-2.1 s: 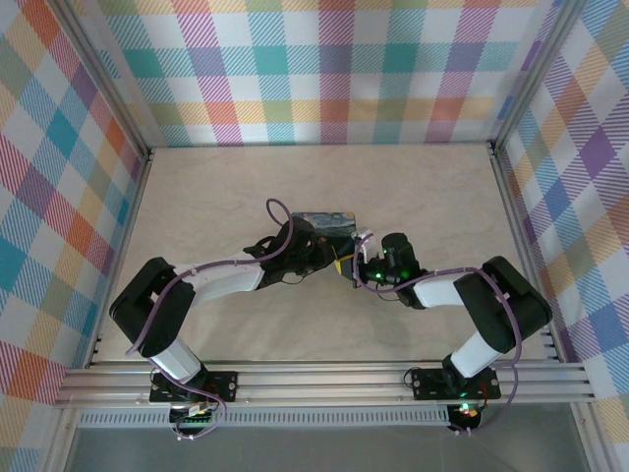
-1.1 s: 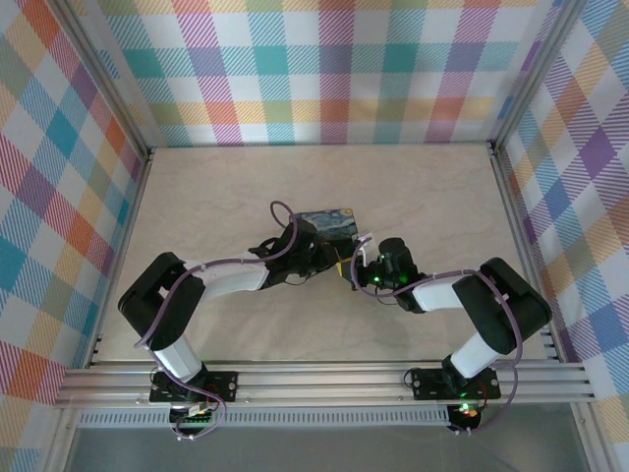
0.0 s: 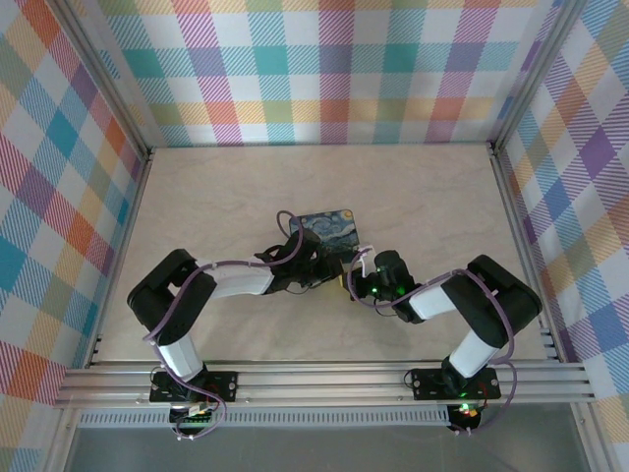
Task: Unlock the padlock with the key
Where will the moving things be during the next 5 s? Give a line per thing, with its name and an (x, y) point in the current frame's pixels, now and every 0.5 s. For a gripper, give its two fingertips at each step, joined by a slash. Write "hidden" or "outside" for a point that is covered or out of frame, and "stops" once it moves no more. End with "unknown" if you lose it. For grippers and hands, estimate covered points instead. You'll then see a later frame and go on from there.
robot's left gripper: (331, 275)/(341, 271) (325, 272)/(339, 265) (324, 277)/(334, 270) (325, 274)/(332, 267) (326, 273)/(333, 267) (332, 270)/(338, 264) (329, 269)/(335, 262) (317, 260)/(323, 254) (319, 263)/(325, 257) (322, 268)/(329, 262) (328, 268)/(335, 261)

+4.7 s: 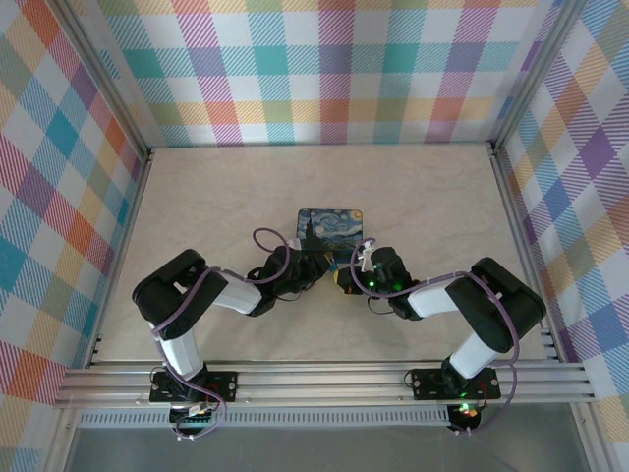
robot's right gripper: (336, 275)/(336, 275) (335, 275)/(335, 275) (334, 274)/(337, 274) (337, 270)/(347, 271) (348, 260)/(375, 259) (366, 261)/(398, 251) (359, 274)/(387, 250) (343, 296)/(357, 262) (339, 299)/(348, 270) (338, 284)/(343, 268) (338, 279)/(340, 271)

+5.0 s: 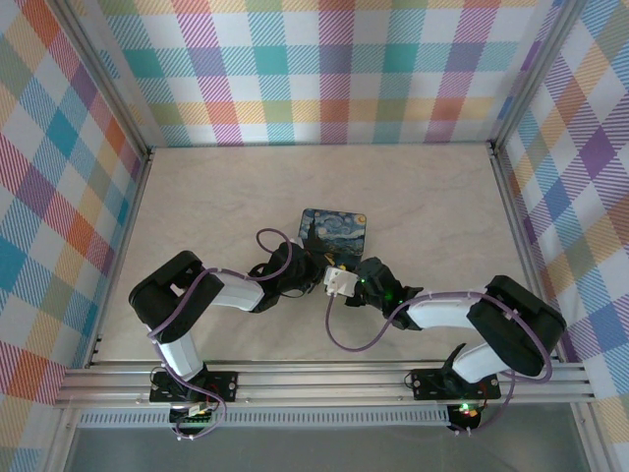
small blue padlock: (332, 265) (331, 265) (330, 263) (330, 261) (333, 262) (337, 263) (340, 263) (343, 268) (344, 272) stops
small metal key: hidden hidden hidden hidden (338, 272) (341, 272) (345, 272) (347, 277) (346, 281) stops
robot's left gripper: (331, 265)/(331, 264) (331, 265)/(331, 264) (330, 264)/(331, 263) (331, 262)/(332, 261) (330, 264)/(333, 260) (322, 270)/(333, 256) (310, 267)/(325, 252) (302, 267)/(319, 252) (298, 265)/(315, 248) (293, 264)/(312, 246) (295, 260)/(314, 241)
robot's right gripper: (338, 279)/(340, 271) (338, 274)/(339, 273) (338, 272)/(338, 272) (338, 270)/(338, 269) (337, 270)/(337, 270) (338, 270)/(339, 270) (347, 271)/(348, 271) (349, 273)/(349, 273) (350, 283)/(350, 283) (349, 283)/(361, 284) (347, 265)/(367, 267)

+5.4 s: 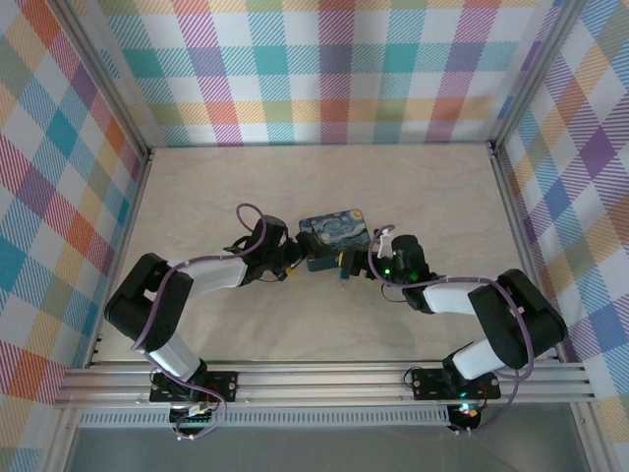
robot's right gripper: (341, 256)/(360, 257) (339, 252)/(356, 250) (342, 261)/(355, 258) (341, 266)/(350, 264) (341, 265)/(348, 263) (340, 264)/(346, 263) (339, 263)/(343, 263) (342, 262)/(342, 262) (345, 262)/(345, 262) (347, 260)/(347, 260) (349, 258)/(349, 258)

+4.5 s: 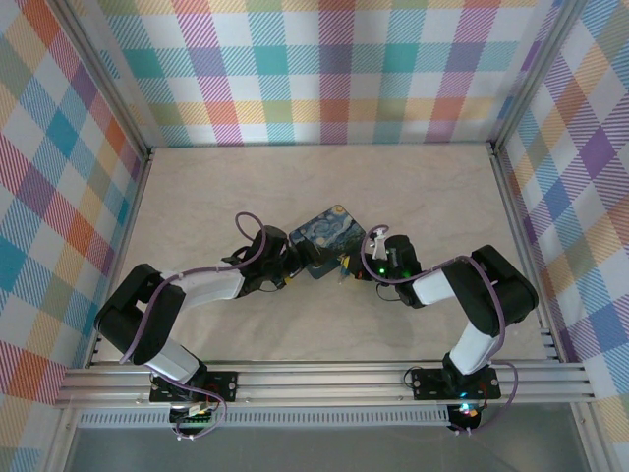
small blue padlock: (345, 270) (347, 267) (348, 263) (352, 260) (359, 263) (370, 277) (378, 292) (378, 300) stops
small metal key: (341, 280) (343, 276) (345, 272) (348, 269) (356, 272) (367, 286) (375, 301) (376, 309) stops
robot's left gripper: (295, 273)/(315, 256) (295, 273)/(315, 256) (295, 273)/(316, 256) (292, 272)/(313, 255) (280, 266)/(301, 248) (255, 249)/(278, 233) (224, 254)/(250, 239) (222, 257)/(248, 241) stops
robot's right gripper: (347, 260)/(347, 260) (349, 258)/(349, 258) (350, 254)/(350, 254) (356, 250)/(356, 250) (362, 249)/(363, 249) (374, 264)/(374, 264) (381, 287)/(381, 287) (382, 293)/(382, 293) (378, 291)/(378, 291) (378, 293)/(378, 293) (378, 280)/(384, 282)

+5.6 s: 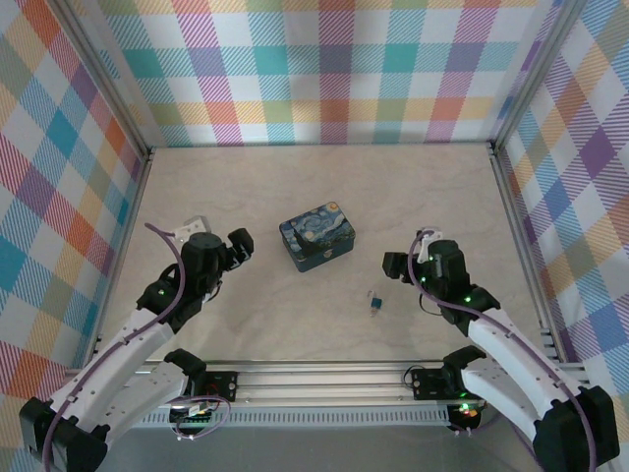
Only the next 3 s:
robot's left gripper: (208, 250)/(240, 234) (193, 238)/(229, 224) (187, 233)/(224, 222) (190, 235)/(226, 227) (197, 239)/(232, 235) (197, 239)/(231, 236) (194, 232)/(228, 227)
robot's right gripper: (388, 255)/(414, 256) (407, 240)/(441, 244) (416, 230)/(450, 232) (417, 228)/(450, 229) stops

